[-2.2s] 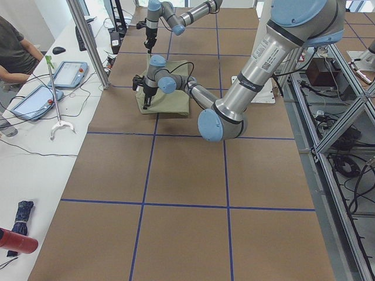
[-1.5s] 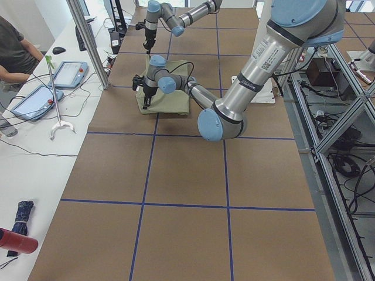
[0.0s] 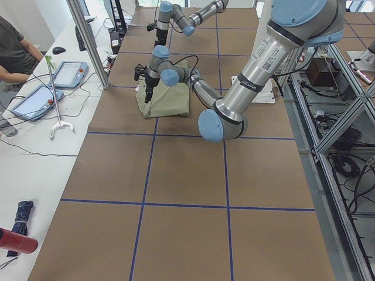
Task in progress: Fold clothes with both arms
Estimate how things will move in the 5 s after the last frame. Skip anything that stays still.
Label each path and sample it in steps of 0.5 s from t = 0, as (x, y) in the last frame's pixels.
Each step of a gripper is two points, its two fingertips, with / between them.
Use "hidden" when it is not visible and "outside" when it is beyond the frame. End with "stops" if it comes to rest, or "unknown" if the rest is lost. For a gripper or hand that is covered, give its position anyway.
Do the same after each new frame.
olive green shirt: (165, 91) (165, 91) (165, 91) (165, 91) (165, 91) (171, 87) (182, 82) (193, 76) (203, 73) stops
robot's left gripper: (148, 100)/(149, 90) (154, 95)/(156, 84) (155, 94)/(157, 83) (155, 94)/(157, 83) (156, 94)/(157, 83) (156, 94)/(157, 83) (156, 95)/(157, 84) (157, 95)/(158, 84) (160, 93)/(161, 82) (187, 95)/(186, 84) (206, 98)/(202, 88)
robot's right gripper: (161, 57)/(165, 53) (177, 61)/(180, 56) (183, 64)/(186, 59) (185, 65)/(186, 63) (186, 64)/(186, 64) (192, 62)/(192, 61) (211, 58)/(211, 58) (239, 56)/(239, 55) (244, 54)/(244, 51) (217, 44)/(219, 42) (202, 38)/(205, 38)

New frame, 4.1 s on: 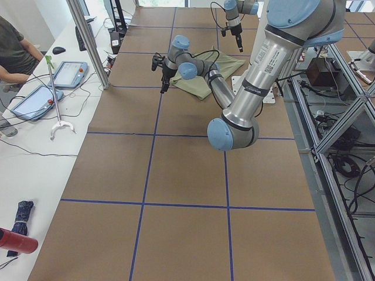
olive green shirt: (205, 73) (205, 73) (205, 73) (205, 73) (205, 73) (205, 73) (198, 75) (191, 78) (181, 82) (173, 85) (172, 85)
robot's left gripper: (163, 93)/(164, 82) (193, 95)/(191, 84) (207, 99)/(202, 89) (206, 101)/(201, 92) (205, 99)/(203, 95) (201, 96)/(200, 95) (183, 93)/(183, 93) (160, 99)/(160, 98) (142, 99)/(142, 98) (133, 94)/(133, 93) (131, 97)/(132, 91)
robot's right gripper: (240, 53)/(240, 50) (211, 41)/(214, 40) (201, 39)/(204, 38) (199, 39)/(203, 39) (199, 40)/(202, 39) (197, 39)/(201, 38) (196, 39)/(200, 39) (195, 40)/(199, 39) (195, 41)/(199, 40) stops

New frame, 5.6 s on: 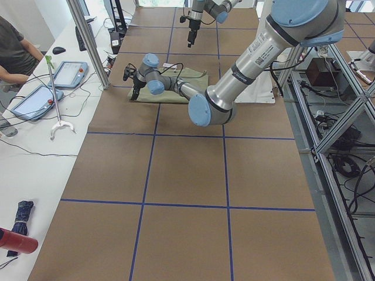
robot's left gripper: (132, 100)/(134, 89) (148, 93)/(150, 82) (165, 88)/(167, 77) (170, 89)/(172, 78) (173, 92)/(175, 80) (174, 92)/(176, 81) (174, 92)/(176, 81) (176, 93)/(177, 81) stops
robot's right gripper: (190, 48)/(193, 46) (186, 59)/(188, 54) (190, 74)/(189, 67) (198, 79)/(196, 71) (200, 79)/(198, 70) (202, 79)/(200, 70) (202, 78)/(200, 70) (204, 76)/(201, 67) (203, 74)/(201, 66) (202, 71)/(200, 62) (197, 68)/(195, 60)

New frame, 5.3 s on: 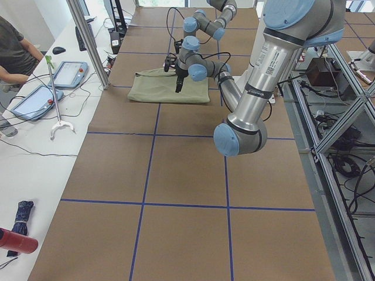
robot's left gripper: (177, 92)/(179, 81) (177, 93)/(179, 81) (177, 93)/(179, 82) (177, 93)/(178, 82) (177, 93)/(179, 82) (177, 92)/(179, 80) (177, 90)/(179, 79) (176, 87)/(178, 75) (175, 83)/(177, 71) stops
robot's right gripper: (191, 68)/(189, 60) (181, 74)/(179, 66) (179, 75)/(177, 66) (179, 75)/(177, 67) (179, 74)/(177, 66) (177, 69)/(175, 61) (173, 65)/(172, 58) (164, 71)/(163, 63) (156, 74)/(155, 66) stops

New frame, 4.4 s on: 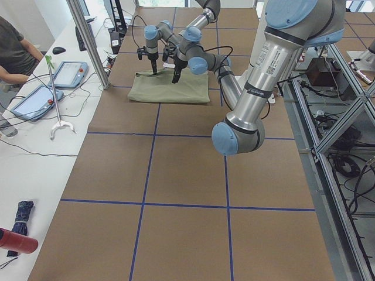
robot's left gripper: (173, 83)/(176, 71) (173, 83)/(176, 70) (173, 83)/(176, 71) (173, 83)/(176, 71) (176, 85)/(177, 73) (188, 95)/(187, 82) (208, 101)/(204, 89) (208, 103)/(204, 92) (207, 105)/(203, 95) (206, 105)/(203, 98) (205, 101)/(205, 100)
robot's right gripper: (155, 75)/(154, 67) (155, 76)/(154, 68) (153, 73)/(152, 65) (152, 69)/(151, 61) (154, 66)/(153, 59) (166, 59)/(166, 53) (184, 55)/(184, 50) (188, 56)/(188, 50) stops

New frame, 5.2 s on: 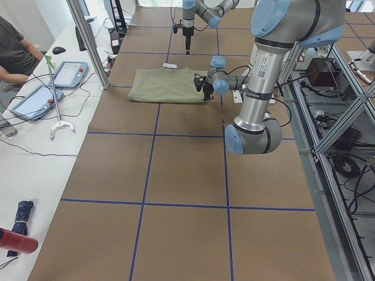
olive green shirt: (170, 86) (170, 86) (170, 85) (170, 85) (171, 85) (171, 85) (171, 85) (171, 85) (173, 85) (180, 86) (186, 87)
robot's left gripper: (205, 101)/(205, 100) (206, 98)/(206, 98) (208, 96)/(207, 96) (210, 93)/(209, 93) (210, 93)/(210, 92) (210, 93)/(210, 92) (210, 92)/(210, 92) (210, 92)/(210, 92) (210, 92)/(210, 91) (218, 89)/(218, 89) (227, 86)/(227, 85)
robot's right gripper: (188, 56)/(188, 50) (192, 59)/(193, 54) (200, 67)/(204, 62) (205, 73)/(210, 67) (205, 76)/(210, 70) (205, 77)/(211, 71) (206, 77)/(211, 72) (208, 77)/(209, 76) (207, 76)/(208, 76) (211, 71)/(211, 71) (219, 67)/(220, 67)

